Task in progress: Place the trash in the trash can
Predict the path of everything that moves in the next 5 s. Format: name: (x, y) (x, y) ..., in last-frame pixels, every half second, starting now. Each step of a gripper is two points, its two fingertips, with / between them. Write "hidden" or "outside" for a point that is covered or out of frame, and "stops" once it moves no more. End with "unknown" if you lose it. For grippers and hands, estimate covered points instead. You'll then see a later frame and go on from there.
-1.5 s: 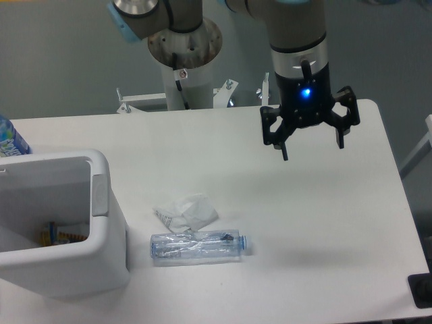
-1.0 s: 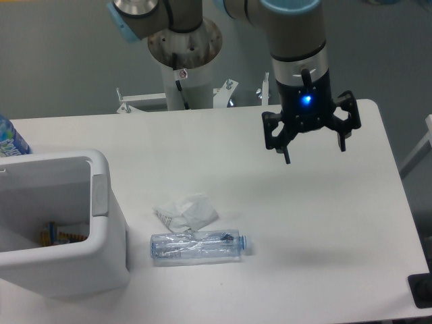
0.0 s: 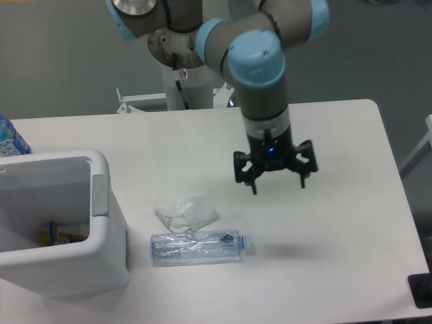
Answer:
crumpled white wrapper: (188, 213) (188, 213) (188, 213) (187, 214) (186, 214) (182, 215) (175, 214) (168, 208) (150, 199) (132, 190) (54, 190)
gripper: (304, 184)/(260, 190) (261, 196)/(223, 195) (236, 199)/(207, 181) (222, 207)/(195, 187) (218, 210)/(192, 192) (208, 206)/(196, 199) (202, 202)/(202, 202) (203, 201)/(203, 201) (211, 201)/(211, 201) (176, 175)/(176, 175) (85, 176)/(85, 176)

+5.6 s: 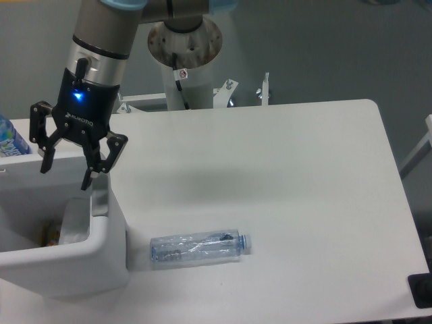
gripper: (94, 186)/(42, 164) (110, 190)/(55, 170) (199, 200)/(144, 193) (264, 224)/(224, 209) (273, 232)/(244, 209) (273, 240)/(245, 217) (270, 248)/(243, 224) (257, 248)/(238, 219) (259, 254)/(241, 224) (258, 253)/(243, 229) (258, 253)/(242, 230)

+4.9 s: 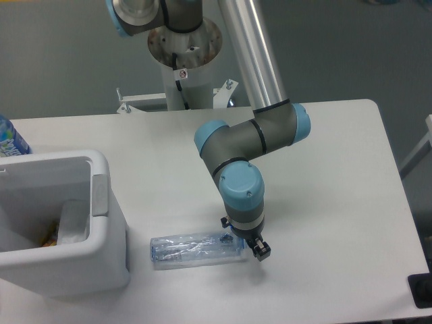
clear plastic bottle: (199, 248) (199, 248) (198, 250) (195, 252) (200, 254) (210, 256) (220, 257) (202, 255) (123, 228) (37, 205) (21, 205)
gripper: (258, 253)/(242, 229) (257, 253)/(242, 230) (255, 249)/(244, 235) (251, 244)/(244, 234) (247, 237)/(243, 231) (261, 234)/(257, 230) (278, 234)/(273, 231) (258, 223)/(251, 221) (186, 197)/(179, 195) (100, 183)/(92, 180) (65, 182)/(57, 179)

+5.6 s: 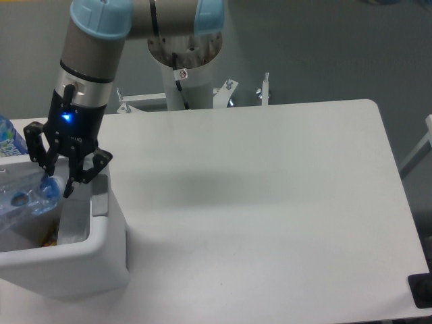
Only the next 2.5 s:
clear plastic bottle: (3, 206) (49, 217) (65, 227) stops
gripper: (64, 194)/(53, 189) (82, 195)/(35, 174) (109, 192)/(57, 172) (247, 180)/(192, 179) (307, 150)/(257, 155) (313, 140)/(265, 140)

